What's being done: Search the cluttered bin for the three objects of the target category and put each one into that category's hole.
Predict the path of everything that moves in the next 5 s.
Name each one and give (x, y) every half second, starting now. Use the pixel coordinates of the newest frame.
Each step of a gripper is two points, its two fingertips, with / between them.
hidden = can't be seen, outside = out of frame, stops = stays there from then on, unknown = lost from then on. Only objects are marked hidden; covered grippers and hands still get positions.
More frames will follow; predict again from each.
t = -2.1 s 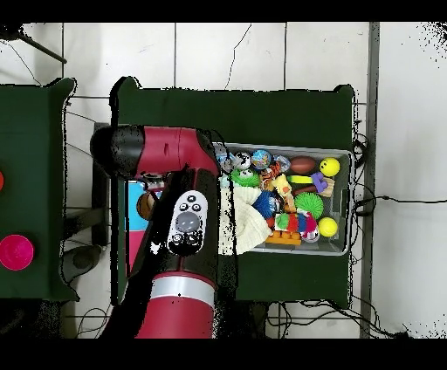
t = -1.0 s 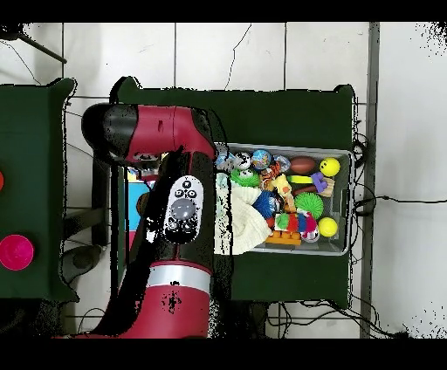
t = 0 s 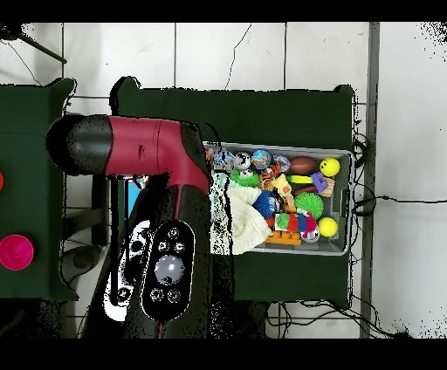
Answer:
gripper: (144, 161)/(144, 161) (150, 156)/(150, 156) (159, 164)/(159, 164) (165, 167)/(165, 167) (173, 159)/(173, 159) (181, 149)/(183, 162) (181, 149)/(183, 163) (177, 151)/(178, 166) (153, 169)/(155, 185) (137, 200)/(141, 217) (156, 222)/(159, 238)

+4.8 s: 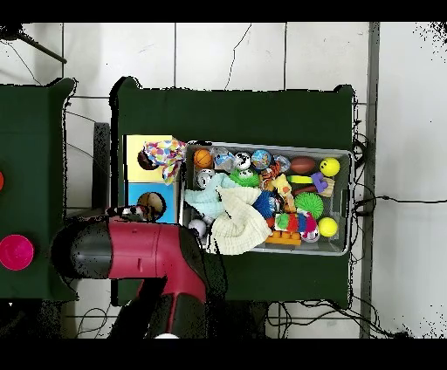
gripper: (149, 216)/(152, 232) (165, 239)/(166, 245) (165, 256)/(165, 256) (160, 258)/(160, 258) (161, 261)/(161, 261) (160, 258)/(160, 258) (158, 254)/(158, 254) (158, 253)/(158, 253) (151, 253)/(151, 253) (152, 259)/(152, 259) (173, 241)/(173, 241)

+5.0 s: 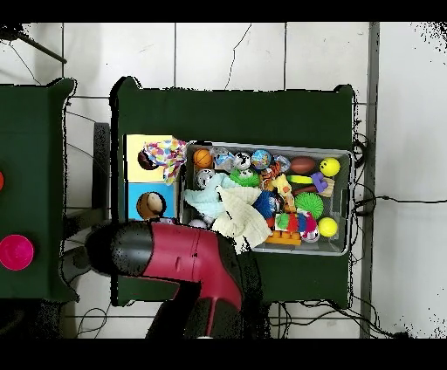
multicolored polka-dot cloth: (166, 158) (166, 158) (166, 158) (166, 158) (166, 156) (166, 148) (165, 138) (165, 128) (175, 107) (177, 104) (177, 104)
gripper: (173, 241)/(173, 241) (181, 213)/(181, 213) (177, 192)/(177, 192) (175, 177)/(175, 177) (174, 163)/(174, 163) (172, 156)/(172, 156) (168, 151)/(171, 166) (166, 159)/(169, 174) (166, 161)/(169, 176) (168, 155)/(170, 171) (196, 144)/(197, 160)

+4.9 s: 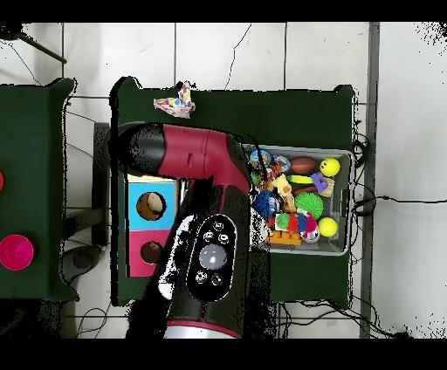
multicolored polka-dot cloth: (177, 104) (177, 104) (177, 104) (177, 104) (177, 104) (177, 104) (177, 104) (177, 104) (178, 104) (181, 105) (186, 108)
gripper: (194, 145)/(195, 161) (212, 126)/(212, 142) (203, 115)/(204, 129) (196, 109)/(198, 123) (195, 97)/(197, 112) (199, 87)/(201, 103) (194, 91)/(196, 105) (180, 102)/(182, 116) (173, 113)/(175, 126) (178, 116)/(179, 128) (190, 113)/(190, 119)

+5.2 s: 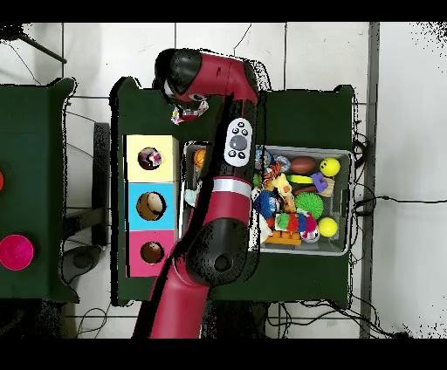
gripper: (192, 114)/(192, 114) (186, 113)/(186, 113) (183, 110)/(183, 110) (176, 110)/(176, 110) (208, 104)/(208, 106) (223, 103)/(225, 120) (218, 102)/(221, 118) (207, 100)/(211, 114) (201, 102)/(205, 115) (198, 95)/(202, 108) (190, 80)/(194, 94)

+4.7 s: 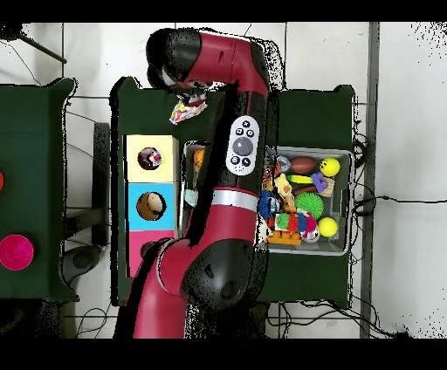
gripper: (195, 89)/(199, 102) (187, 78)/(191, 92) (184, 89)/(188, 103) (188, 104)/(191, 117) (190, 104)/(193, 116) (190, 105)/(192, 111) (191, 108)/(191, 108) (191, 111)/(191, 111) (178, 111)/(178, 111) (188, 112)/(188, 112) (197, 124)/(197, 124)

